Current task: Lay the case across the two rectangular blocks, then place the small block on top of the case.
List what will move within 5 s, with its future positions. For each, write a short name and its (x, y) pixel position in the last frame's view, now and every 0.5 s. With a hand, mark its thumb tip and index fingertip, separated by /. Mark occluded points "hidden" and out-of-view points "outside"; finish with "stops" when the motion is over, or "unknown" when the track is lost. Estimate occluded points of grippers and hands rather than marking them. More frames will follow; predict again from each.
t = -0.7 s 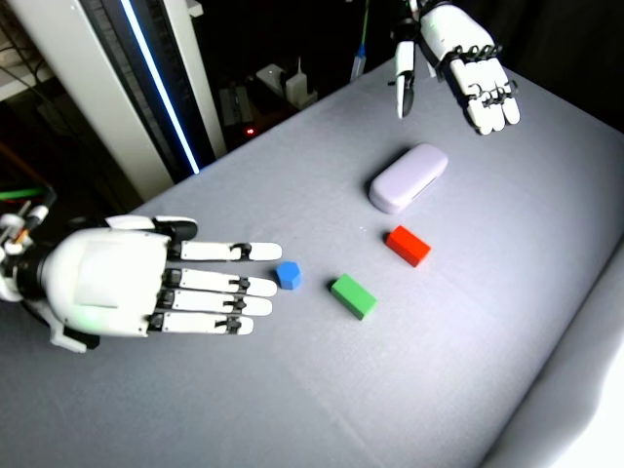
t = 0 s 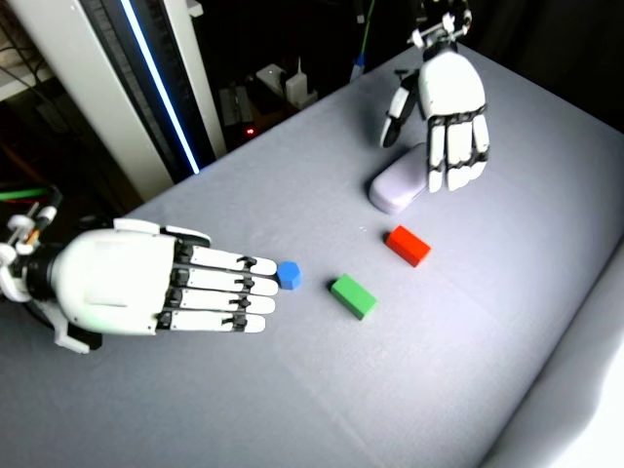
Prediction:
lavender case: (409, 178) (407, 178) (405, 182) (401, 194) (392, 231) (390, 249) (388, 257) stops
left robot hand: (209, 241)/(276, 267) (211, 241)/(278, 267) (211, 243)/(279, 266) (210, 248)/(280, 264) (214, 249)/(284, 261) (214, 249)/(284, 261) (213, 251)/(283, 263) (216, 249)/(284, 262) (231, 249)/(295, 255) (252, 254)/(306, 255) (271, 265)/(308, 267)
right robot hand: (384, 146)/(434, 190) (388, 156)/(428, 198) (390, 167)/(426, 209) (386, 180)/(429, 226) (375, 217)/(416, 267) (373, 235)/(411, 286) (370, 238)/(409, 292) (365, 218)/(427, 275) (372, 161)/(459, 179) (377, 117)/(478, 105) (371, 112)/(469, 103)

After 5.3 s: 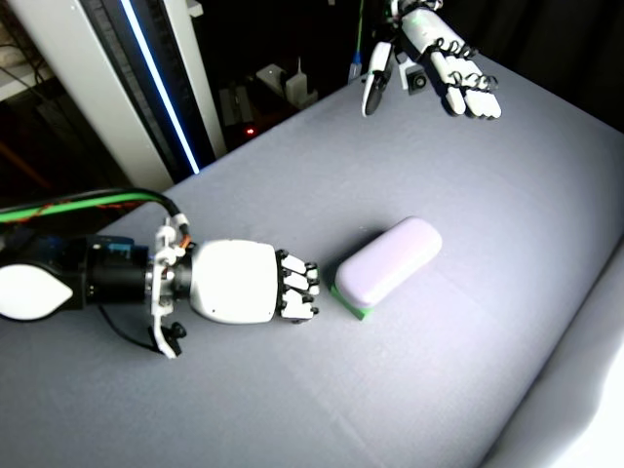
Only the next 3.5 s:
left robot hand: (276, 270)/(303, 273) (295, 258)/(322, 259) (314, 245)/(340, 245) (335, 239)/(361, 237) (360, 242)/(384, 239) (373, 251)/(398, 248) (375, 255)/(407, 252) (375, 253)/(416, 250)
right robot hand: (366, 115)/(458, 113) (366, 117)/(456, 116) (366, 118)/(454, 120) (365, 120)/(451, 123) (362, 121)/(448, 126) (360, 123)/(445, 130) (360, 124)/(443, 133) (360, 125)/(441, 136)

